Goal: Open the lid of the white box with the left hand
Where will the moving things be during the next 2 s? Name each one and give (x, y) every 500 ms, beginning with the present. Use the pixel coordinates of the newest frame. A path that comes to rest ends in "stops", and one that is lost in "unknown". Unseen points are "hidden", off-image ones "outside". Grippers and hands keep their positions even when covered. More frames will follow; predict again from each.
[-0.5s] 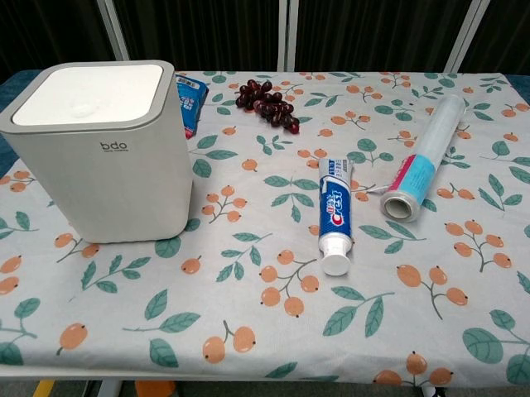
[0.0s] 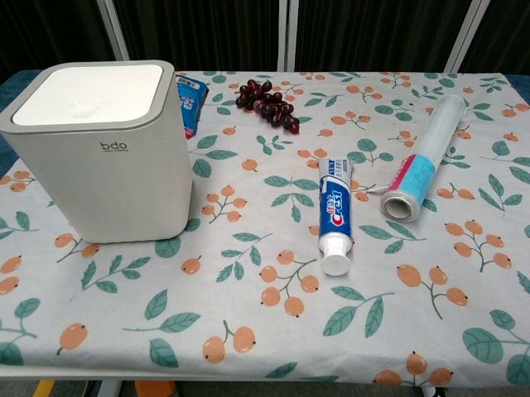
white box lid: (91, 94) (91, 94) (99, 93) (81, 56) (101, 41)

